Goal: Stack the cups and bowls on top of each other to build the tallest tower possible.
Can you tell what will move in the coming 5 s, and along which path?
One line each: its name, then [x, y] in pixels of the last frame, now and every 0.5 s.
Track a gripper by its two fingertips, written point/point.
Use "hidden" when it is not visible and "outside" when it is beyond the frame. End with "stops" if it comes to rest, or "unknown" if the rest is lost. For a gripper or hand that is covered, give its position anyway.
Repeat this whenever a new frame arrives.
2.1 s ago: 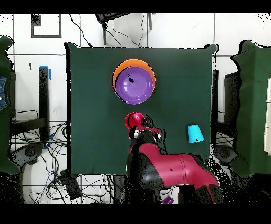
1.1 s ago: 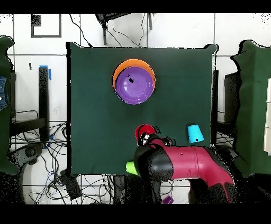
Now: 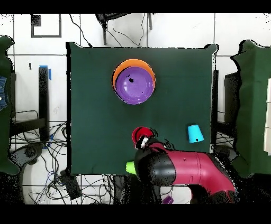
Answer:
red cup: [142, 136] [146, 139] [154, 130] [175, 125] [198, 131] [207, 141] [207, 142] [204, 139] [203, 137] [199, 133] [194, 137]
gripper: [153, 137]/[153, 137] [154, 144]/[154, 144] [163, 131]/[163, 131] [189, 127]/[189, 127] [207, 130]/[207, 130] [216, 142]/[216, 142] [214, 141]/[214, 141] [209, 137]/[209, 137] [209, 135]/[209, 135] [206, 131]/[206, 131] [201, 134]/[201, 134]

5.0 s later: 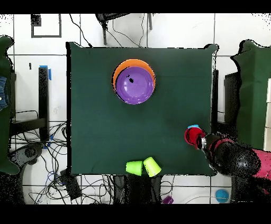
red cup: [194, 137] [173, 144] [160, 147] [148, 141] [144, 140] [152, 148] [155, 171] [154, 180] [154, 170] [150, 155] [150, 140]
gripper: [201, 134]/[201, 134] [182, 142]/[182, 142] [170, 146]/[170, 146] [154, 138]/[154, 138] [152, 137]/[152, 137] [161, 145]/[161, 145] [163, 167]/[163, 167] [161, 179]/[161, 179] [162, 169]/[162, 169] [159, 156]/[159, 156] [159, 142]/[159, 142]

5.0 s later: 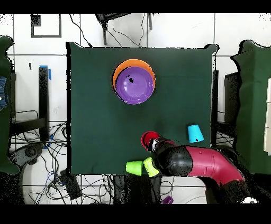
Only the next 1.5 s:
red cup: [150, 140] [153, 135] [153, 138] [155, 139]
gripper: [159, 142]/[159, 142] [162, 134]/[162, 134] [161, 140]/[161, 140] [165, 141]/[165, 141]

